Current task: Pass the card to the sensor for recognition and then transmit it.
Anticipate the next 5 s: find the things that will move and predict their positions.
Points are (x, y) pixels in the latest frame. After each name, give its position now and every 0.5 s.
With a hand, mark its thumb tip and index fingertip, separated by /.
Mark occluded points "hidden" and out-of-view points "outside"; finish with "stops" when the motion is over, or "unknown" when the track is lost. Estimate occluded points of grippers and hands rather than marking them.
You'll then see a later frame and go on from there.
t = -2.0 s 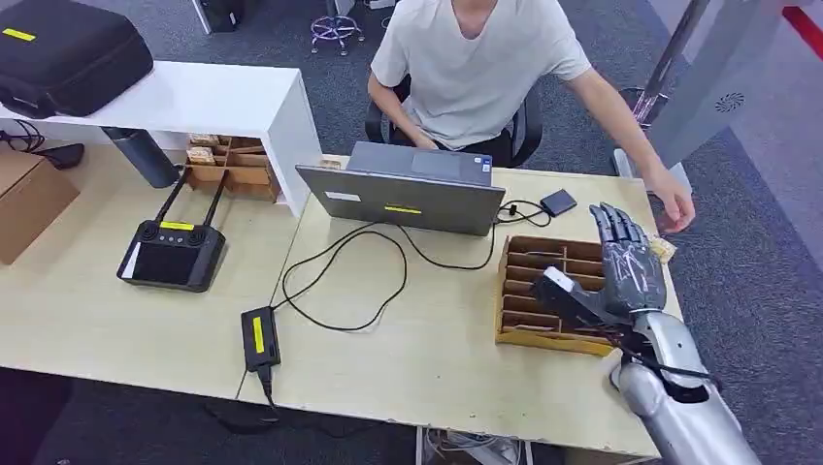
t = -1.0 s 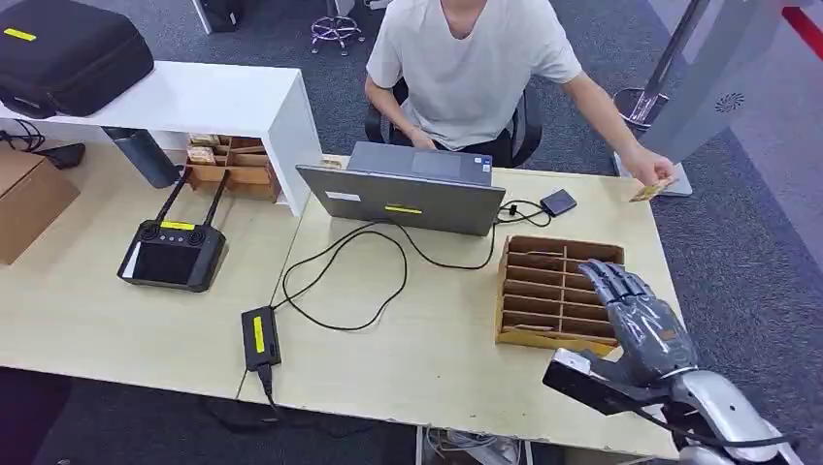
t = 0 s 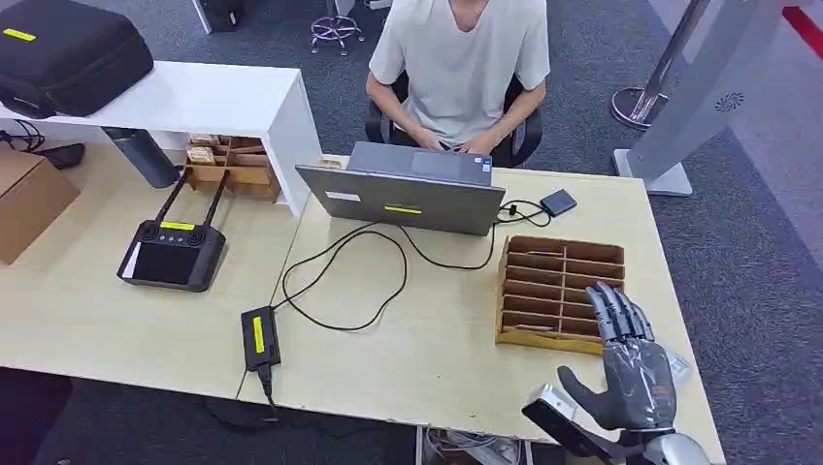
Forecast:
robot hand: (562, 370)/(590, 289) (557, 367)/(598, 295) (548, 362)/(579, 286) (553, 324)/(574, 253) (563, 311)/(577, 242) (560, 304)/(567, 230) (557, 305)/(557, 225) (553, 307)/(550, 227) (546, 311)/(540, 230) (542, 331)/(534, 249) (536, 375)/(533, 293)
human hand on the left: (444, 143)/(444, 152) (450, 143)/(449, 152) (453, 143)/(453, 152) (453, 143)/(453, 152) (453, 143)/(453, 152) (449, 142)/(450, 150) (444, 141)/(446, 150) (429, 142)/(431, 151) (424, 142)/(427, 151) (441, 141)/(446, 150) (451, 140)/(455, 149)
human hand on the right: (463, 146)/(464, 153) (459, 145)/(460, 153) (458, 144)/(459, 152) (458, 144)/(459, 152) (458, 144)/(459, 152) (472, 131)/(468, 144) (561, 185)/(563, 205) (565, 274)/(560, 293) (562, 201)/(557, 216) (489, 114)/(484, 120) (464, 140)/(460, 149)

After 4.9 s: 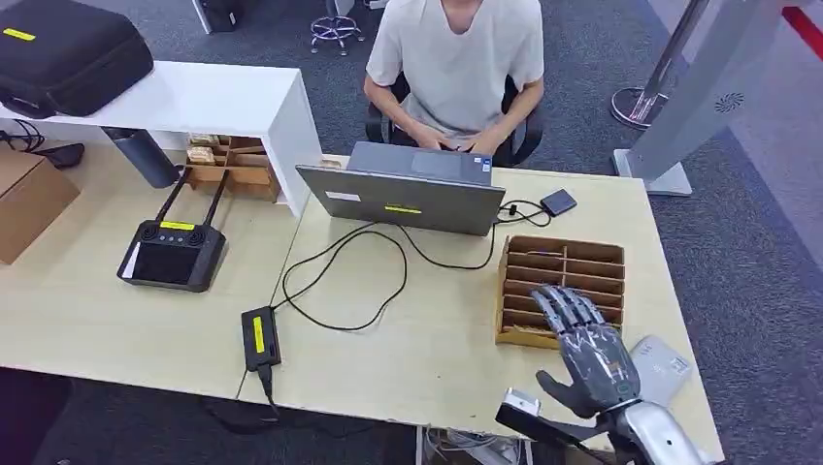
robot hand: (540, 374)/(534, 292) (519, 381)/(531, 301) (519, 366)/(540, 289) (522, 354)/(542, 279) (523, 347)/(544, 275) (522, 360)/(541, 288) (521, 357)/(541, 288) (518, 352)/(539, 280) (520, 345)/(534, 288) (526, 337)/(528, 306) (534, 326)/(526, 314)

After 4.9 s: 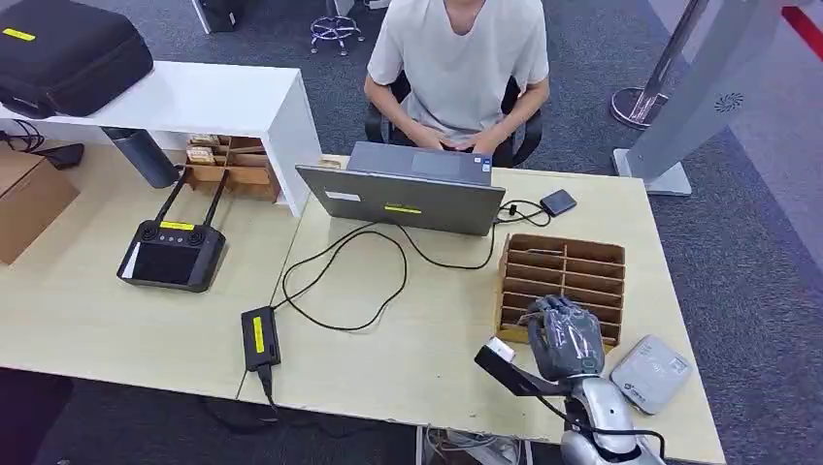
small yellow printed card: (530, 324) (541, 300) (552, 277) (563, 243) (574, 193) (586, 143) (586, 123) (522, 109) (467, 133) hidden hidden
wooden slotted card organizer: (561, 293) (561, 300) (561, 308) (561, 312) (561, 312) (561, 312) (561, 312) (561, 312) (563, 312) stops
robot hand: (531, 330)/(523, 320) (544, 308)/(538, 291) (558, 286)/(553, 263) (570, 253)/(567, 224) (581, 204)/(579, 171) (591, 156)/(592, 118) (592, 136)/(597, 79) (591, 142)/(596, 57) (668, 143)/(678, 49) outside outside
human hand on the right: (467, 140)/(463, 149) (468, 140)/(465, 149) (469, 140)/(467, 149) (484, 140)/(485, 149) (519, 140)/(529, 150) (554, 140)/(573, 150) (563, 138)/(587, 147) (503, 110)/(517, 126) (466, 127)/(467, 139) (466, 138)/(463, 147) (468, 139)/(466, 148)

